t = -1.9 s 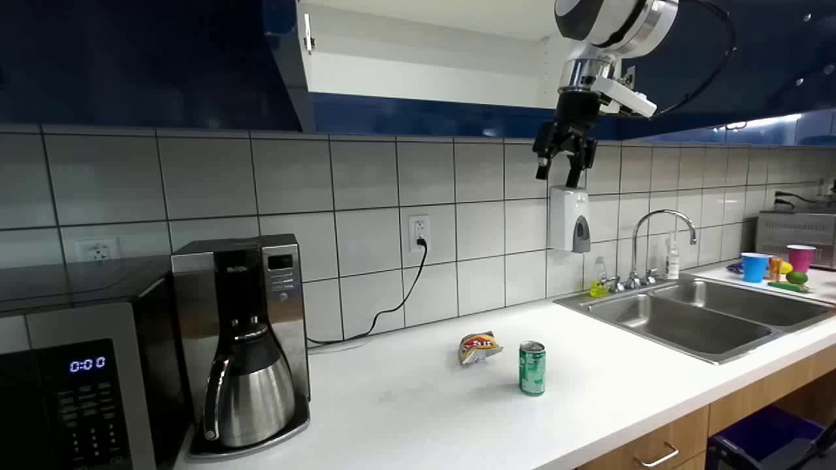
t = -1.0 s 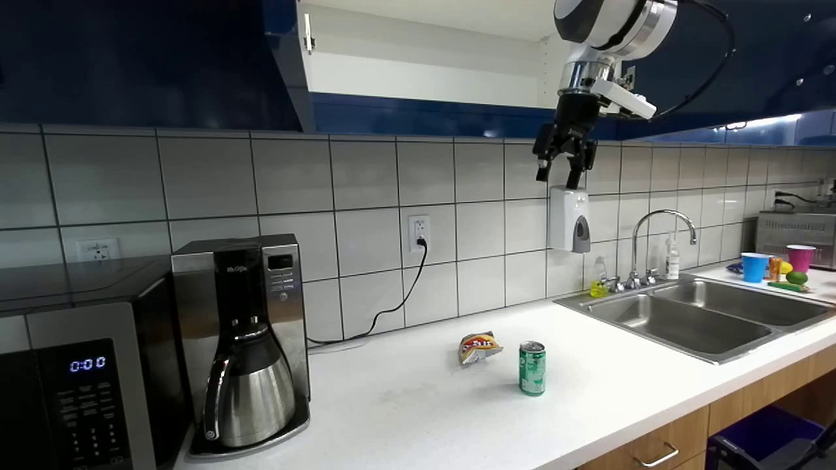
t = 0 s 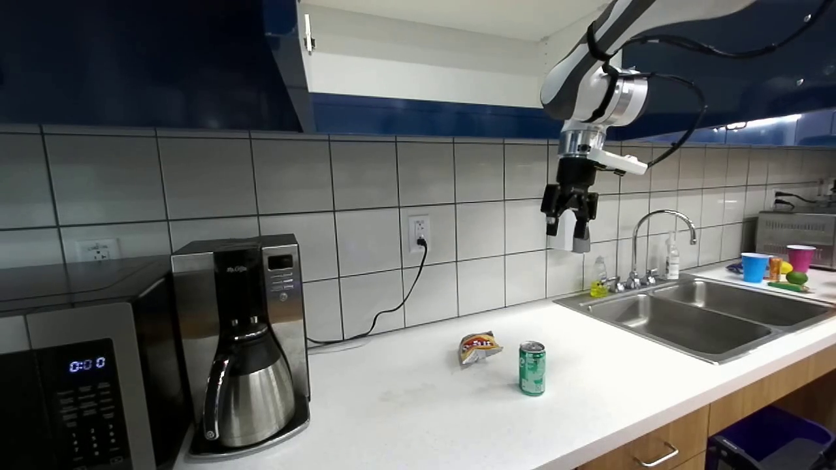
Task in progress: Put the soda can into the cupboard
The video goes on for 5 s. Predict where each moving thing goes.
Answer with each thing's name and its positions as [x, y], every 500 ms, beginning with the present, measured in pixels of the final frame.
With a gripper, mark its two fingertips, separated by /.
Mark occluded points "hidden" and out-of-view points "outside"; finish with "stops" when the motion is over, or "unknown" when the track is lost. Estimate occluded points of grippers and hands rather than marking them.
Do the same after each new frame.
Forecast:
gripper: [577, 238]/[552, 236] [568, 257]/[545, 256] [571, 284]/[550, 285] [574, 311]/[554, 315] [577, 335]/[560, 343] [575, 348]/[560, 358] [566, 360]/[550, 373] [561, 362]/[544, 375] [551, 361]/[532, 373] [544, 360]/[525, 372] [537, 364]/[524, 373]

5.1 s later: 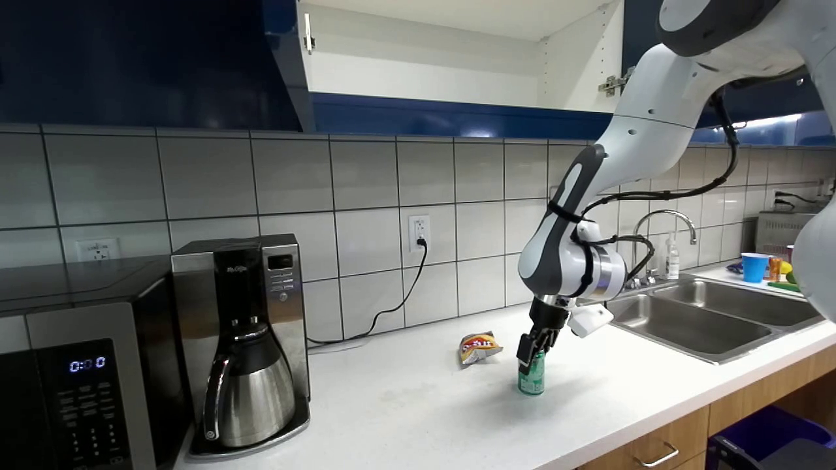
green soda can: [532, 368] [530, 357] [531, 330] [531, 293] [527, 252] [520, 215] [512, 177] [509, 147] [509, 127] [510, 106] [503, 96]
gripper: [537, 364]/[524, 373] [535, 359]/[523, 368] [535, 329]/[522, 337] [538, 293]/[525, 299] [532, 251]/[520, 254] [528, 215]/[516, 216] [515, 177]/[501, 175] [516, 147]/[501, 144] [523, 123]/[507, 119] [520, 105]/[503, 101] [509, 98]/[492, 94]

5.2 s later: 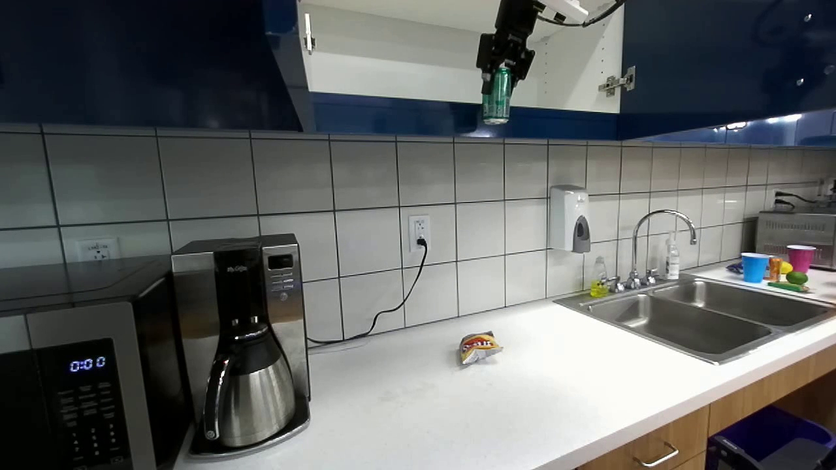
green soda can: [496, 95] [488, 80] [483, 68] [477, 65] [474, 73] [470, 77] stops
gripper: [503, 99]/[486, 95] [495, 84]/[477, 80] [491, 73]/[472, 68] [485, 71]/[466, 65] [482, 77]/[463, 72] [479, 82]/[459, 78] [478, 83]/[458, 78] [483, 85]/[456, 80] [487, 86]/[456, 80] [489, 82]/[458, 77] [493, 77]/[461, 71]

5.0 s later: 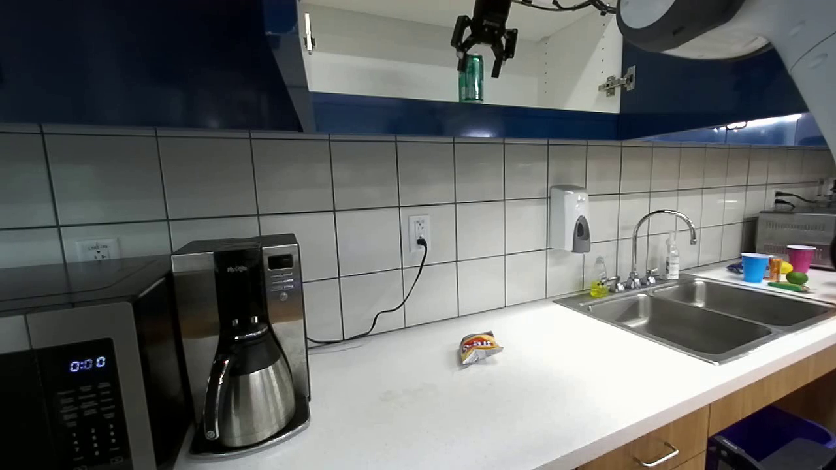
gripper: [493, 77]/[461, 71] [497, 69]/[466, 63] [507, 56]/[476, 48] [523, 44]/[493, 35] [537, 36]/[507, 25] [554, 43]/[527, 28] [565, 72]/[541, 55] [566, 118]/[544, 104] [557, 158]/[535, 148] [556, 176]/[535, 167] [557, 178]/[535, 170]

